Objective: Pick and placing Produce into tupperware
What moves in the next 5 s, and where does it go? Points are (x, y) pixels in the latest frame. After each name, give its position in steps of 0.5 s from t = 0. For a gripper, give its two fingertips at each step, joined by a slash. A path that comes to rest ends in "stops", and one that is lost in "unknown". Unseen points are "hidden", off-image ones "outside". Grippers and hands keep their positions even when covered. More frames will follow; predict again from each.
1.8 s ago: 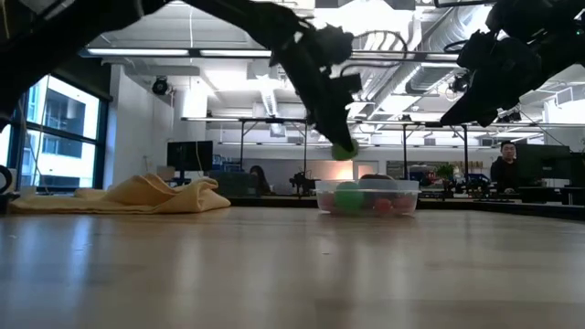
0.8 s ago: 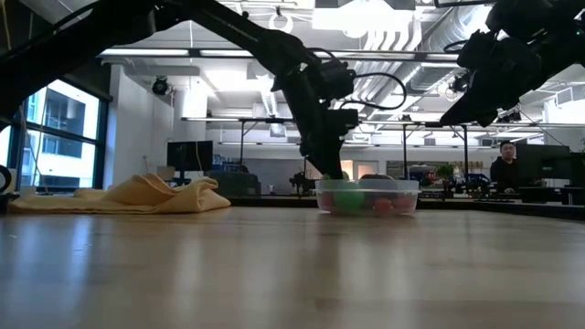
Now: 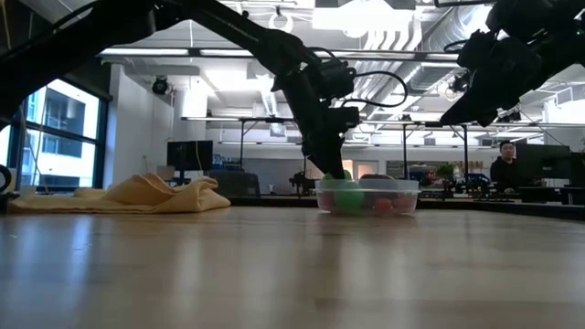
robot's left gripper: (334, 180)/(338, 180) (336, 178)/(341, 179) (343, 153)/(348, 151) (315, 102)/(317, 96) (300, 60)/(300, 59) (322, 73)/(322, 73) (294, 82)/(294, 82) (185, 32)/(185, 32) (136, 7)/(136, 7) outside outside

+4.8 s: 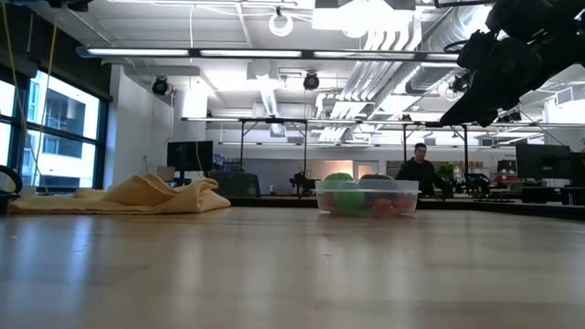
robot's left gripper: outside outside (139, 49)/(139, 49) (138, 62)/(138, 62) stops
robot's right gripper: (442, 123)/(441, 125) (442, 123)/(441, 125) (442, 123)/(441, 125) (442, 123)/(441, 125) (442, 123)/(441, 125) (441, 122)/(441, 124) (416, 79)/(416, 82) outside outside (457, 32)/(457, 32) (447, 94)/(447, 94)

